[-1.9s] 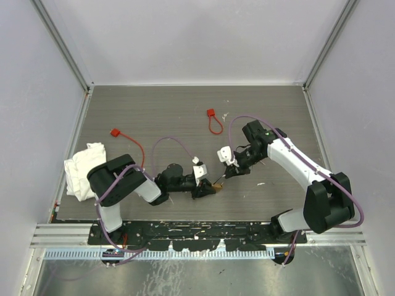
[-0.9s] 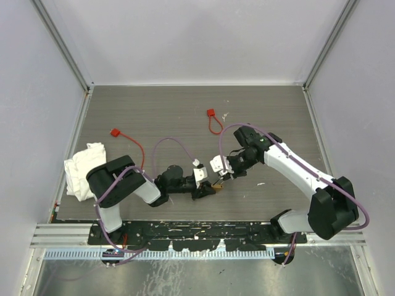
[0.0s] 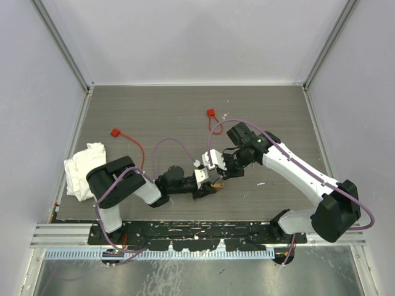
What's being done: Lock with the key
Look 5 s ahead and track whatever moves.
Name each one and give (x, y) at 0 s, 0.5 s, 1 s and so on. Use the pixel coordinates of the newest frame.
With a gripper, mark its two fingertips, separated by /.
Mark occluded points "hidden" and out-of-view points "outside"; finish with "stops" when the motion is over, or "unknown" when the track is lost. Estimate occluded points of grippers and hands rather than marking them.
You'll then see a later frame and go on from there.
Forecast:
robot's left gripper: (215, 186)/(216, 189) (215, 185)/(216, 188) (215, 185)/(216, 188) (213, 183)/(214, 186) (212, 183)/(214, 186) (213, 183)/(214, 186) (214, 183)/(215, 186) (199, 174)/(208, 188) (185, 145)/(200, 154) (191, 121)/(210, 117) (187, 121)/(207, 117)
robot's right gripper: (223, 178)/(223, 177) (222, 178)/(222, 177) (221, 179)/(221, 178) (216, 175)/(216, 174) (219, 174)/(218, 173) (221, 176)/(221, 175) (228, 179)/(227, 178) (233, 177)/(233, 176) stops

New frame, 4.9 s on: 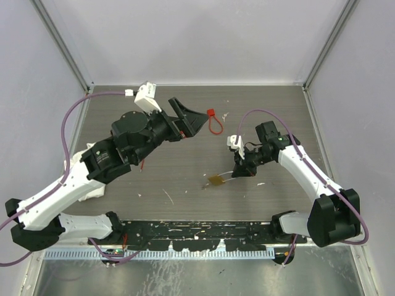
brass padlock: (221, 179) (220, 177) (219, 174) (219, 172) (220, 169) (220, 169) (220, 169) (221, 168) (223, 165) (224, 163) (210, 151)
small silver keys: (206, 185) (206, 182) (206, 179) (205, 176) (205, 173) (206, 173) (206, 173) (207, 172) hidden (188, 162) (181, 147)
robot's left gripper: (187, 120)/(207, 116) (175, 168)/(191, 178) (180, 175)/(194, 187) (183, 174)/(196, 186) (188, 176)/(200, 189) (186, 174)/(198, 184) (196, 169)/(206, 178) (207, 170)/(209, 172) (200, 169)/(201, 169) (187, 165)/(187, 165) (178, 159)/(179, 159)
robot's right gripper: (232, 175)/(232, 174) (232, 174)/(232, 173) (231, 171)/(231, 170) (231, 168)/(232, 168) (233, 167)/(233, 166) (233, 166)/(233, 166) (233, 167)/(233, 166) (233, 167)/(233, 166) (235, 162)/(235, 162) stops

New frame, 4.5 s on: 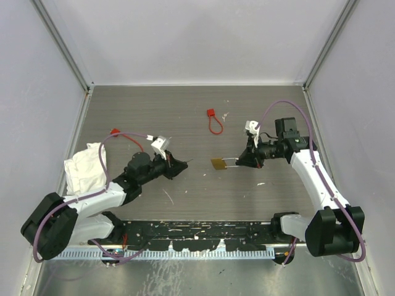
brass padlock: (224, 163) (209, 150) (193, 137) (186, 131) stops
small silver keys: (188, 162) (180, 146) (172, 130) (168, 125) (167, 129) stops
robot's left gripper: (186, 164)/(186, 165) (177, 159)/(178, 159) (168, 129)/(169, 129) (165, 132)/(170, 127) (150, 127)/(164, 122) (160, 139)/(174, 140) (158, 153)/(177, 161) (156, 158)/(174, 165) stops
robot's right gripper: (237, 162)/(237, 161) (234, 162)/(234, 161) (210, 141)/(211, 141) (189, 128)/(194, 127) (208, 123)/(217, 114) (238, 133)/(247, 123) (246, 135)/(255, 125) (259, 137)/(271, 129) (264, 145)/(276, 139) (267, 140)/(277, 138) (266, 139)/(275, 143)

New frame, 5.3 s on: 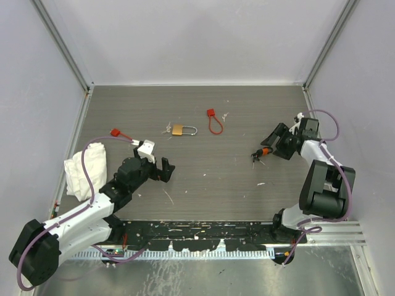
orange padlock with black shackle: (265, 151) (265, 151) (259, 152) (251, 154) (243, 158) (239, 158) (234, 156) (229, 155) (225, 157) (221, 160) (220, 161)
black-headed keys: (257, 159) (257, 159) (255, 163) (252, 167) (248, 169) (243, 169) (238, 169) (234, 168) (230, 170) (227, 174) (226, 175)
robot's left gripper: (156, 159)/(174, 166) (156, 159)/(174, 166) (156, 159)/(174, 166) (156, 159)/(174, 166) (156, 159)/(174, 166) (156, 159)/(174, 166) (161, 161)/(178, 167) (176, 166)/(187, 169) (180, 167)/(189, 168) (184, 170)/(193, 167) (191, 174)/(200, 172)
robot's right gripper: (262, 144)/(273, 153) (262, 147)/(270, 155) (262, 149)/(265, 152) (250, 151)/(254, 154) (242, 155)/(248, 157) (239, 155)/(242, 156) (235, 153)/(238, 154) (229, 151)/(231, 151) (225, 153)/(226, 153) (221, 157)/(223, 156) (220, 158)/(221, 157)

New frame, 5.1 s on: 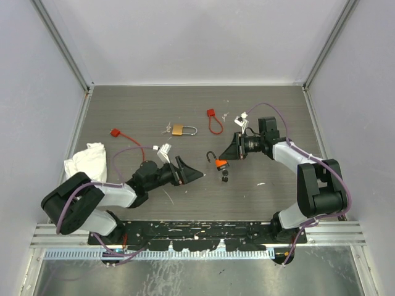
orange padlock with black shackle: (219, 162) (218, 161) (217, 160) (218, 162) (217, 167) (211, 179) (213, 184) (214, 184) (214, 178) (215, 175) (215, 174)
black-headed keys: (225, 176) (223, 176) (223, 175) (224, 176) (219, 183) (207, 194) (207, 197) (207, 197) (207, 191) stops
robot's left gripper: (194, 175)/(202, 173) (206, 168)/(214, 167) (217, 166)/(221, 164) (221, 163)/(222, 162) (219, 169)/(221, 170) (212, 182)/(213, 185) (213, 187)/(214, 189) (213, 187)/(214, 189) (199, 177)/(206, 194) (206, 171)/(218, 189) (215, 175)/(219, 179)
robot's right gripper: (219, 158)/(220, 157) (218, 157)/(219, 157) (218, 157)/(218, 157) (217, 157)/(218, 157) (218, 160)/(220, 157) (226, 176)/(223, 158) (216, 183)/(213, 172) (212, 178)/(212, 178) (215, 173)/(215, 172) (218, 168)/(218, 168) (218, 168)/(218, 167)

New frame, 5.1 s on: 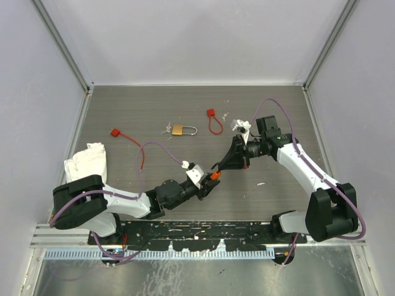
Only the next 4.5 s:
orange padlock with black shackle: (215, 173) (215, 174) (215, 173) (215, 174) (211, 176) (200, 186) (197, 192) (201, 191) (202, 189) (202, 186)
black-headed keys: (206, 190) (208, 186) hidden (205, 189) (200, 195) hidden hidden hidden (187, 198) (188, 192)
robot's left gripper: (215, 174)/(219, 179) (203, 170)/(218, 187) (214, 170)/(220, 177) (211, 170)/(219, 180) (212, 177)/(214, 179) (192, 186)/(194, 190) (192, 194)/(193, 199) (198, 190)/(199, 194) (199, 189)/(200, 193) (187, 174)/(196, 196)
robot's right gripper: (218, 167)/(218, 167) (218, 168)/(218, 167) (218, 168)/(218, 167) (218, 168)/(218, 167) (218, 169)/(217, 166) (224, 172)/(223, 154) (222, 193)/(214, 171) (213, 195)/(208, 182) (208, 187)/(208, 186) (209, 183)/(209, 182)

